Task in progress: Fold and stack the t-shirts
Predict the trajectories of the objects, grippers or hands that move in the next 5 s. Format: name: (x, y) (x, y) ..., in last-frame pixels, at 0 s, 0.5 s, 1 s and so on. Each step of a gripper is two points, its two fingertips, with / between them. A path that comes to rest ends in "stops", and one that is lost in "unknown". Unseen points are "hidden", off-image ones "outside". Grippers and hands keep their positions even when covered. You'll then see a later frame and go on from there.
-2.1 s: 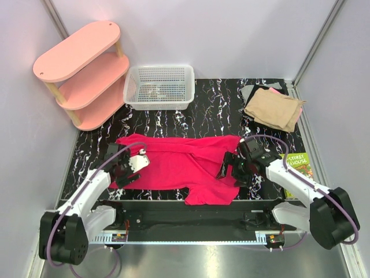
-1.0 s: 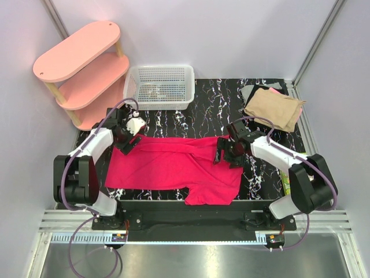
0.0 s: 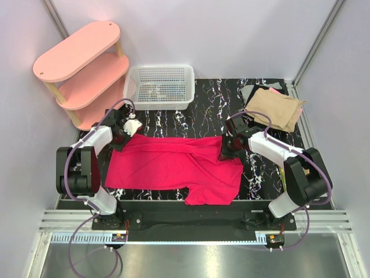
red t-shirt: (180, 166) (179, 166) (177, 163) (176, 157) (178, 152) stops
robot's left gripper: (121, 149)/(121, 149) (118, 139)/(118, 139) (116, 125)/(116, 125) (115, 120)/(115, 120) (115, 120)/(115, 120) (112, 119)/(120, 128) (124, 137)/(132, 146) (122, 128)/(131, 135) (127, 130)/(130, 133) (130, 133)/(130, 133) (121, 116)/(121, 116)
robot's right gripper: (219, 159)/(220, 159) (219, 149)/(219, 149) (223, 131)/(223, 131) (224, 112)/(224, 112) (227, 98)/(227, 98) (230, 96)/(230, 96) (230, 100)/(230, 100) (230, 107)/(230, 107) (230, 105)/(230, 105) (229, 104)/(229, 104) (230, 102)/(230, 102)

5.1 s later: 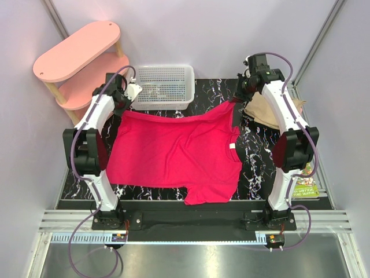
red t-shirt: (179, 153) (177, 150) (176, 149) (176, 153) (175, 157) (175, 160) (175, 160) (175, 160) (175, 159) stops
robot's left gripper: (120, 113)/(120, 113) (116, 110)/(116, 110) (113, 105)/(113, 105) (113, 124)/(113, 124) (111, 125)/(111, 125) (111, 134)/(111, 134) (105, 137)/(113, 146) (120, 122)/(129, 133) (127, 129)/(134, 137) (118, 132)/(126, 139) (117, 133)/(124, 140)
robot's right gripper: (230, 101)/(230, 101) (232, 98)/(232, 98) (232, 98)/(232, 98) (233, 113)/(233, 113) (237, 126)/(237, 126) (236, 153)/(236, 153) (233, 152)/(238, 154) (228, 128)/(232, 130) (220, 131)/(222, 132) (225, 132)/(227, 133) (228, 124)/(231, 126)

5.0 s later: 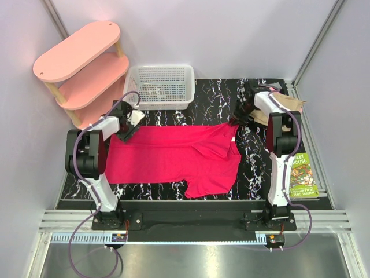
robot's left gripper: (117, 133)/(124, 140) (115, 125)/(125, 132) (114, 130)/(124, 137) (113, 131)/(123, 137) (113, 133)/(123, 140) (114, 137)/(124, 144) stops
robot's right gripper: (228, 124)/(231, 126) (201, 127)/(204, 126) (198, 157)/(199, 156) (198, 158)/(199, 157) (201, 153)/(203, 152) (201, 151)/(203, 150) (202, 151)/(202, 151) (201, 149)/(201, 149) (195, 162)/(195, 162) (190, 167)/(206, 157) (211, 111)/(227, 116)

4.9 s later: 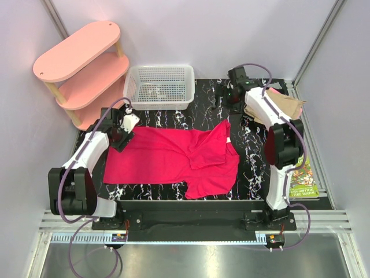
red t-shirt: (176, 158) (176, 158) (176, 158) (178, 156) (181, 155) (181, 150) (180, 145) stops
robot's left gripper: (112, 140)/(122, 147) (113, 139)/(122, 146) (113, 138)/(122, 146) (115, 131)/(124, 137) (119, 132)/(127, 137) (117, 129)/(125, 135) (112, 124)/(122, 131) (108, 156)/(118, 166) (114, 167)/(123, 176) (109, 168)/(118, 176) (109, 167)/(119, 174)
robot's right gripper: (212, 110)/(228, 114) (207, 121)/(222, 128) (209, 129)/(223, 136) (219, 124)/(233, 132) (219, 124)/(233, 132) (217, 116)/(231, 124) (220, 112)/(235, 119) (216, 149)/(234, 153) (209, 185)/(228, 184) (207, 179)/(227, 176) (211, 177)/(229, 175)

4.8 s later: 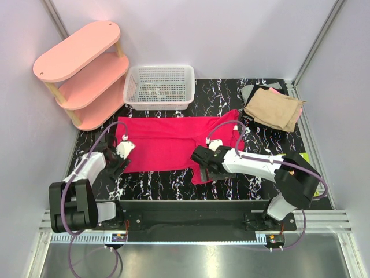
red t-shirt: (180, 145) (180, 145) (180, 145) (180, 145) (180, 145) (180, 145) (181, 151) (182, 159) (180, 152) stops
robot's left gripper: (109, 168)/(118, 175) (110, 167)/(121, 175) (114, 168)/(124, 176) (112, 164)/(123, 171) (112, 164)/(121, 169) (115, 165)/(116, 165) (114, 164)/(114, 164) (112, 167)/(112, 167) (115, 142)/(115, 142) (117, 133)/(122, 138) (106, 125)/(113, 130)
robot's right gripper: (209, 178)/(228, 176) (210, 177)/(229, 175) (209, 176)/(227, 175) (212, 176)/(230, 176) (212, 178)/(229, 177) (220, 176)/(220, 176) (222, 182)/(222, 182) (225, 191)/(225, 191) (225, 166)/(225, 166) (219, 157)/(233, 158) (220, 142)/(239, 144)

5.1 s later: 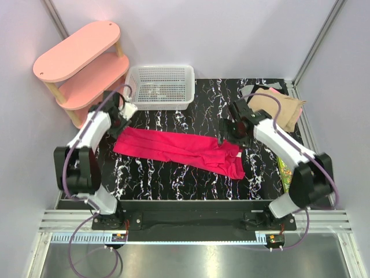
robot's left gripper: (109, 130)/(116, 136) (127, 148)/(132, 153) (122, 146)/(127, 151) (116, 160)/(121, 164) (117, 161)/(122, 165) (117, 161)/(122, 165) (116, 161)/(120, 165) stops
robot's right gripper: (220, 146)/(239, 148) (214, 166)/(232, 171) (214, 167)/(233, 171) (222, 164)/(240, 168) (214, 150)/(233, 152) (203, 164)/(221, 156) (198, 171)/(214, 161) (197, 166)/(210, 157) (204, 160)/(211, 155) (205, 159)/(211, 156) (213, 150)/(218, 147)

